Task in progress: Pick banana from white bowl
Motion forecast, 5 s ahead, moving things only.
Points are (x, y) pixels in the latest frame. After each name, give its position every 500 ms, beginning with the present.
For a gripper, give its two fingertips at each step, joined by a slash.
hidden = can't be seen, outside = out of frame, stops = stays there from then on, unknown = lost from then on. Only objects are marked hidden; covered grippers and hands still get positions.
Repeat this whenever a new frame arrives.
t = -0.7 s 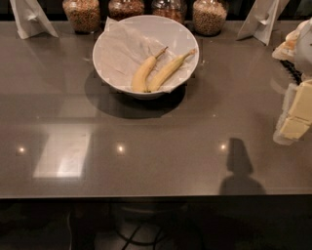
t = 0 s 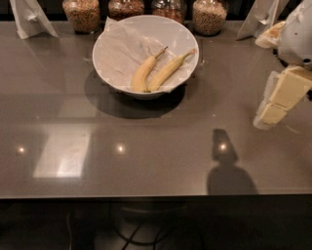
robot gripper: (257, 43)/(260, 126) (233, 26)/(233, 107) (213, 18)/(214, 95) (198, 15)/(199, 89) (186, 17)/(189, 83) (179, 31)/(182, 77) (173, 44)/(175, 70) (170, 52)/(172, 70) (168, 54)/(170, 74) (166, 54)/(167, 79) (163, 59)/(166, 81)

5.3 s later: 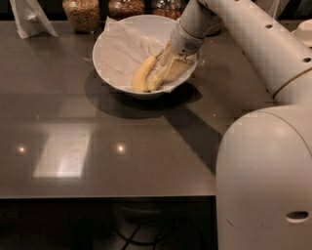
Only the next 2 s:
yellow banana: (169, 71) (167, 73) (168, 68) (171, 61) (175, 53)
robot gripper: (162, 63)/(166, 81) (161, 66)/(165, 81) (164, 62)/(168, 75) (169, 53)/(173, 66) (173, 44)/(177, 58)

